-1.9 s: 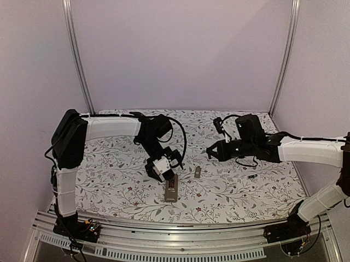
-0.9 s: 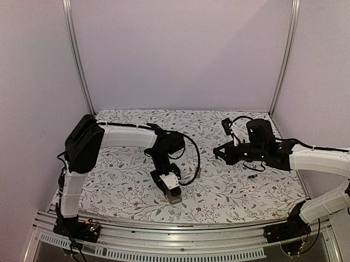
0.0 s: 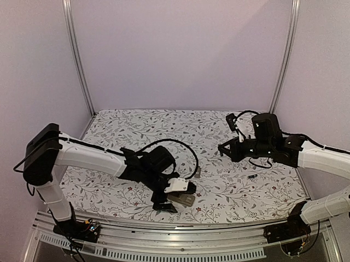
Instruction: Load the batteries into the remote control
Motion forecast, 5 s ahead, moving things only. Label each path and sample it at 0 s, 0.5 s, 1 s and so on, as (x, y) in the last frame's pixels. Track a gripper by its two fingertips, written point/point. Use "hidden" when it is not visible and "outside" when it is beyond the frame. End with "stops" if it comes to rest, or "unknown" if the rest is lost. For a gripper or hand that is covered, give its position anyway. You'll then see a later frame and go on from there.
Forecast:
small black battery: (221, 152) (190, 169) (194, 176) (175, 187) (171, 192) (172, 193) (173, 193) (173, 193) hidden (172, 192) hidden
robot's left gripper: (181, 189)/(176, 211) (163, 183)/(156, 205) (168, 183)/(163, 202) (166, 182)/(162, 201) (160, 168)/(160, 190) (153, 165)/(156, 187) (152, 162)/(156, 184) (151, 162)/(156, 184) (151, 161)/(156, 183) (147, 158)/(155, 174) (143, 158)/(153, 171)
robot's right gripper: (219, 148)/(220, 148) (188, 165)/(189, 164) (192, 174)/(192, 173) (167, 184)/(167, 183) (169, 192)/(170, 191) (167, 187)/(168, 186) (170, 193)/(171, 193) (168, 195)/(171, 191) (167, 197)/(172, 191) (165, 192)/(179, 178) (172, 200)/(188, 185)

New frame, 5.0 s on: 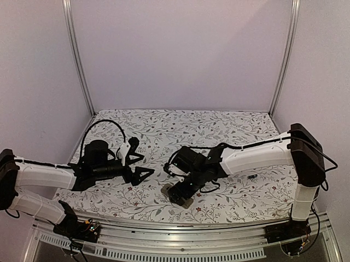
small black battery: (252, 176) (252, 176) (252, 176) (252, 176) (251, 176) (218, 161) (168, 171) (172, 183) (173, 189) hidden hidden
robot's left gripper: (143, 157)/(153, 171) (144, 157)/(154, 172) (144, 158)/(152, 175) (143, 157)/(151, 174) (143, 158)/(151, 175) (148, 166)/(149, 192) (151, 174)/(146, 197) (151, 178)/(145, 200) stops
robot's right gripper: (171, 200)/(187, 186) (220, 139)/(234, 126) (255, 174)/(257, 156) (255, 180)/(253, 167) (252, 178)/(251, 174) (222, 153)/(222, 152) (167, 167)/(167, 167) (168, 181)/(169, 181) (171, 186)/(172, 186) (173, 190)/(173, 189) (171, 190)/(172, 189)

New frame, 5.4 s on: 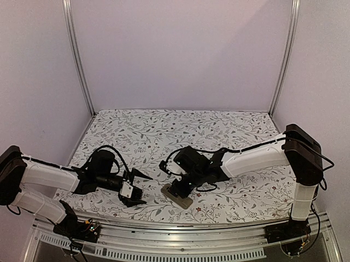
robot's right gripper: (172, 191)/(173, 190) (170, 193)/(175, 188) (169, 191)/(173, 186) (170, 193)/(174, 189) (171, 194)/(174, 190) (172, 192)/(174, 189) (172, 190)/(175, 188) (174, 188)/(177, 185) (175, 187)/(180, 183) (177, 182)/(182, 178) (176, 185)/(180, 183)

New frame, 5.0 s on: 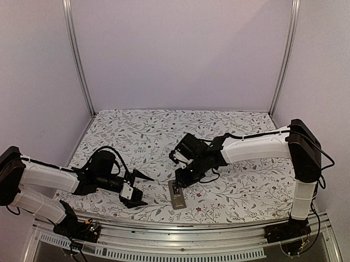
small black battery: (177, 190) (177, 190) (172, 195) (164, 201) (145, 212) (132, 219) hidden hidden hidden hidden hidden
robot's left gripper: (153, 181)/(147, 204) (153, 181)/(147, 204) (153, 182)/(147, 205) (160, 185)/(154, 209) (157, 190)/(149, 212) (143, 209)/(124, 222) (138, 218)/(118, 226) (138, 219)/(119, 224) (137, 224)/(118, 226) (131, 227)/(118, 226) (130, 226)/(120, 226)
robot's right gripper: (176, 185)/(181, 183) (175, 187)/(179, 185) (172, 189)/(175, 187) (167, 194)/(171, 190) (170, 186)/(174, 182) (174, 189)/(179, 185) (174, 187)/(178, 184) (176, 190)/(181, 187) stops

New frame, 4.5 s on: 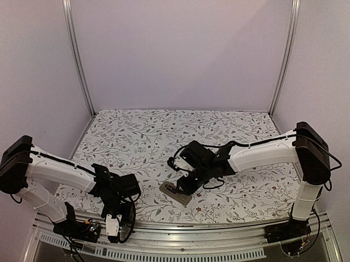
robot's left gripper: (131, 227)/(118, 226) (130, 226)/(120, 226) (138, 217)/(128, 218) (157, 182)/(150, 189) (152, 183)/(149, 191) (154, 179)/(150, 196) (146, 164)/(147, 183) (120, 160)/(132, 161) (105, 158)/(117, 154) stops
robot's right gripper: (177, 191)/(181, 188) (178, 190)/(182, 187) (178, 190)/(182, 186) (179, 184)/(184, 181) (178, 183)/(183, 179) (178, 183)/(183, 179) (163, 188)/(171, 180) (165, 197)/(173, 190) (167, 197)/(174, 190) (167, 195)/(171, 189) (167, 197)/(169, 192)

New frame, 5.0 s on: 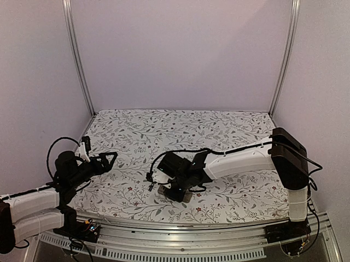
grey remote control: (175, 194) (175, 194) (174, 195) (174, 195) (174, 195) (174, 195) (175, 194) (175, 194) (169, 180) (155, 168) (145, 164)
small black battery: hidden hidden hidden (171, 196) (171, 196) (171, 196) (171, 196) (170, 195) (164, 180) hidden hidden
robot's left gripper: (104, 157)/(116, 154) (105, 157)/(116, 154) (105, 157)/(117, 154) (105, 157)/(117, 154) (107, 157)/(118, 155) (111, 157)/(121, 157) (111, 157)/(122, 157) (112, 156)/(122, 157) (115, 145)/(123, 157) (126, 151)/(133, 178) (127, 158)/(131, 180)
robot's right gripper: (167, 197)/(169, 192) (170, 203)/(170, 195) (172, 204)/(171, 194) (155, 177)/(159, 167) (168, 185)/(172, 179) (175, 202)/(172, 180) (182, 204)/(179, 188) (181, 199)/(179, 190) (174, 189)/(173, 178) (158, 168)/(157, 155) (151, 171)/(149, 157)

